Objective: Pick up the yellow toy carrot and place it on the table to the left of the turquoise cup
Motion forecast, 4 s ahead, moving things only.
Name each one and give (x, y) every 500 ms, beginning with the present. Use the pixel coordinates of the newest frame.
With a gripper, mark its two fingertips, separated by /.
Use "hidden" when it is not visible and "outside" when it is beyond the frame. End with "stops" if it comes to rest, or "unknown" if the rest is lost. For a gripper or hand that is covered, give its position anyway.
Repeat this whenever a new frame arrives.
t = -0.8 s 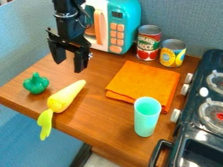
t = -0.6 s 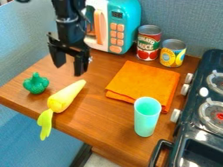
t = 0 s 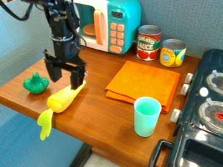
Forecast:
yellow toy carrot: (61, 104) (61, 102) (64, 92) (67, 83) (81, 92) (96, 105) (103, 113) (105, 118) (105, 118)
black robot gripper: (55, 82)/(74, 89) (54, 87)/(72, 95) (60, 83)/(76, 90) (66, 78)/(79, 84) (81, 88)/(93, 93) (96, 99)/(108, 104) (104, 107)/(117, 111) (102, 106)/(122, 111) (90, 96)/(112, 98)

